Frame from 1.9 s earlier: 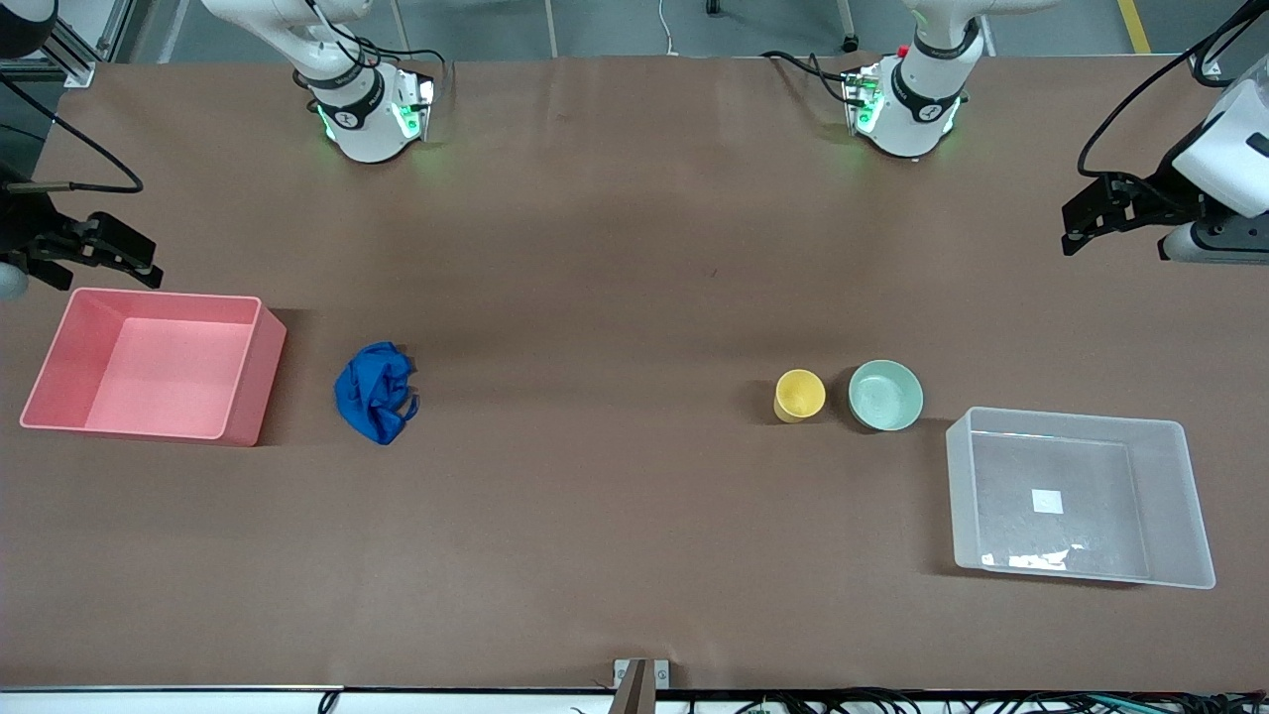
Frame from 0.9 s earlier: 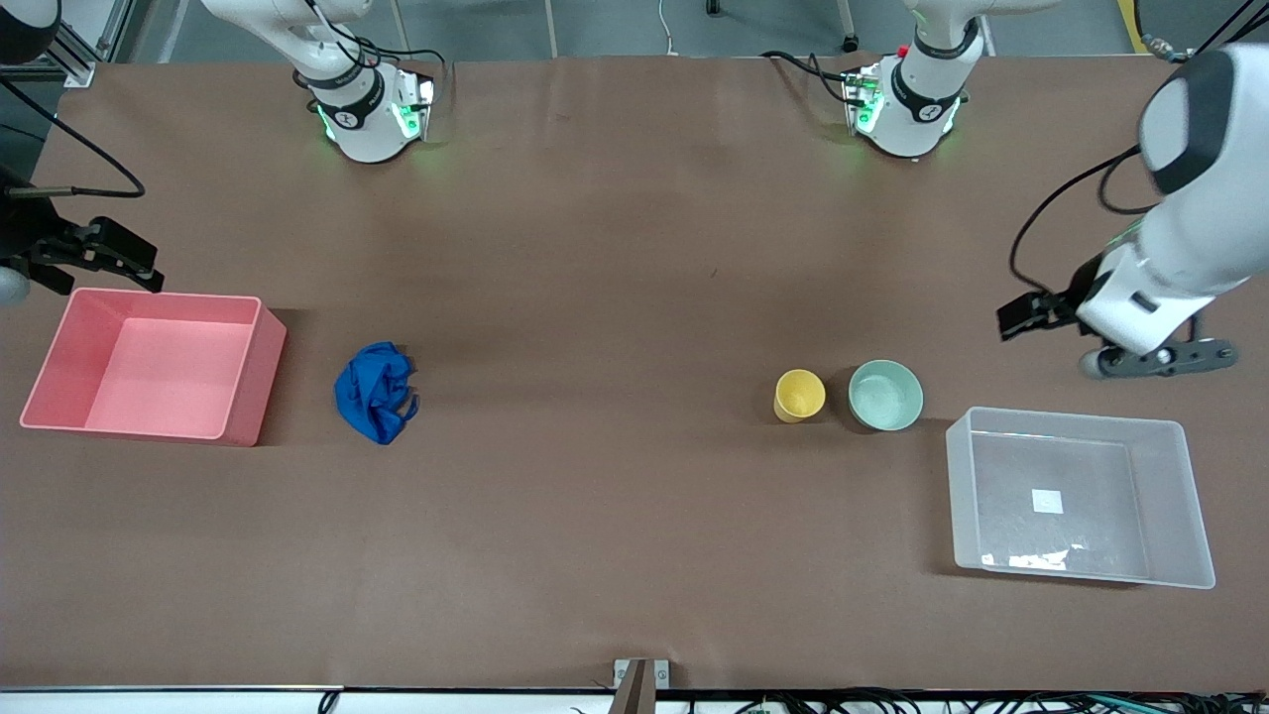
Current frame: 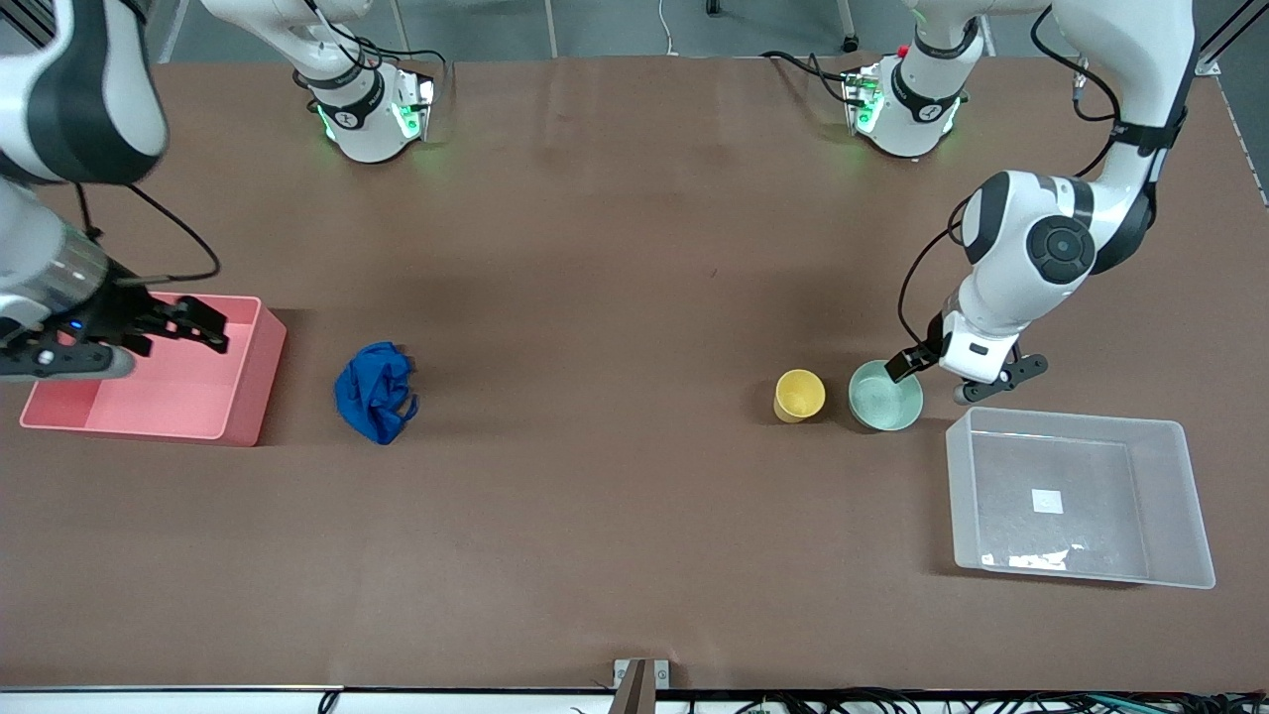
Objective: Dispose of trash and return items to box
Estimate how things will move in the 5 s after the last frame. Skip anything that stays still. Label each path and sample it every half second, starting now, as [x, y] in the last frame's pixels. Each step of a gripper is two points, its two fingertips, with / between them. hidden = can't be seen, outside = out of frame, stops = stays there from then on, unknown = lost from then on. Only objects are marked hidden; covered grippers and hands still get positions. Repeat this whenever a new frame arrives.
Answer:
crumpled blue cloth: [375, 391] [375, 391] [375, 391] [375, 391] [375, 391] [374, 390] [344, 380] [262, 360] [194, 346] [184, 350] [196, 361]
mint green bowl: [884, 395] [884, 395] [884, 395] [894, 410] [936, 438] [1013, 468] [1044, 481] [1033, 482] [1021, 485] stops
robot's left gripper: [895, 377]/[941, 358] [894, 390]/[930, 372] [897, 390]/[920, 378] [911, 397]/[913, 396] [959, 426]/[960, 426] [1073, 467]/[1075, 467] [1082, 488]/[1083, 488] [1068, 482]/[1070, 482] [1053, 498]/[1079, 499] [1035, 475]/[1098, 471] [908, 420]/[965, 405]
robot's right gripper: [150, 348]/[221, 345] [235, 367]/[297, 361] [283, 366]/[339, 361] [308, 377]/[360, 372] [330, 384]/[379, 378] [353, 380]/[377, 377] [342, 370]/[347, 369] [247, 344]/[253, 344] [166, 326]/[171, 326] [179, 344]/[183, 344] [184, 352]/[199, 353]

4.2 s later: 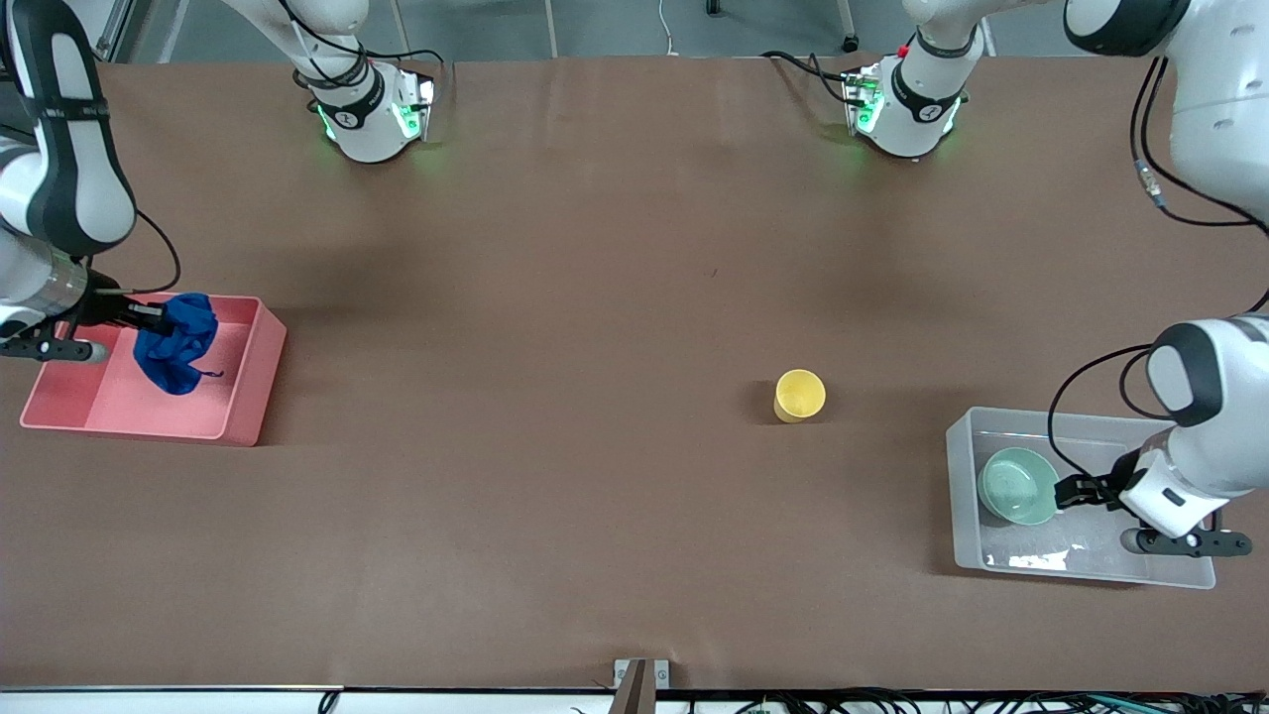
crumpled blue cloth: [177, 343] [188, 354] [200, 365] [208, 373] stops
yellow cup: [799, 395] [799, 395] [799, 395] [798, 395] [794, 396] [815, 407] [898, 441] [1018, 458] [1039, 467] stops
robot's left gripper: [1060, 503]/[1105, 504] [990, 450]/[1051, 443] [869, 412]/[923, 396] [810, 397]/[850, 382] [799, 393]/[827, 382] [812, 401]/[814, 400] [910, 437]/[912, 436] [1046, 465]/[1049, 465] [1069, 470]/[1072, 470] [1056, 475]/[1058, 476] [1041, 476]/[1054, 478]
robot's right gripper: [164, 329]/[169, 330] [187, 352]/[192, 353] [168, 353]/[198, 355] [118, 373]/[174, 373] [88, 367]/[155, 362] [95, 312]/[170, 305] [110, 253]/[187, 243] [78, 222]/[161, 211] [47, 239]/[136, 227] [59, 247]/[146, 235] [70, 247]/[155, 236]

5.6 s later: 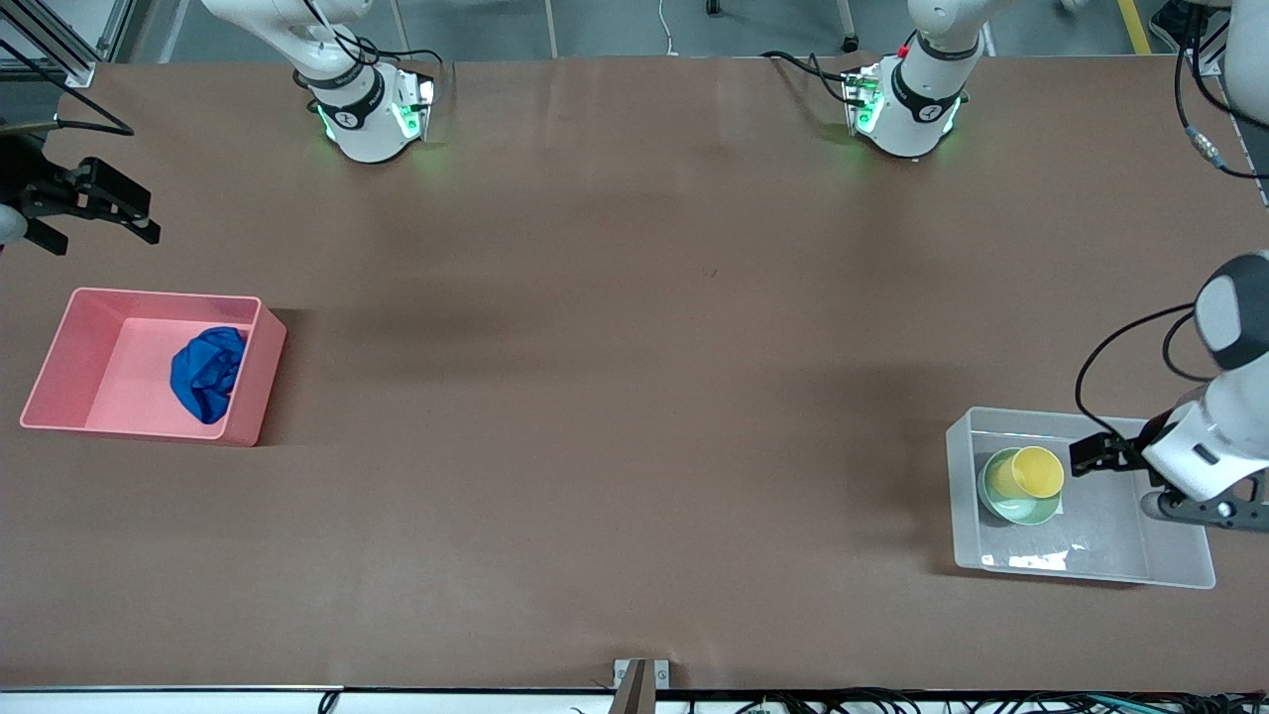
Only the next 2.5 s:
robot's left gripper: [1076, 471]/[1147, 480] [1083, 419]/[1159, 428] [1076, 362]/[1162, 374] [1063, 292]/[1154, 302] [1038, 238]/[1124, 243] [1044, 228]/[1131, 233]

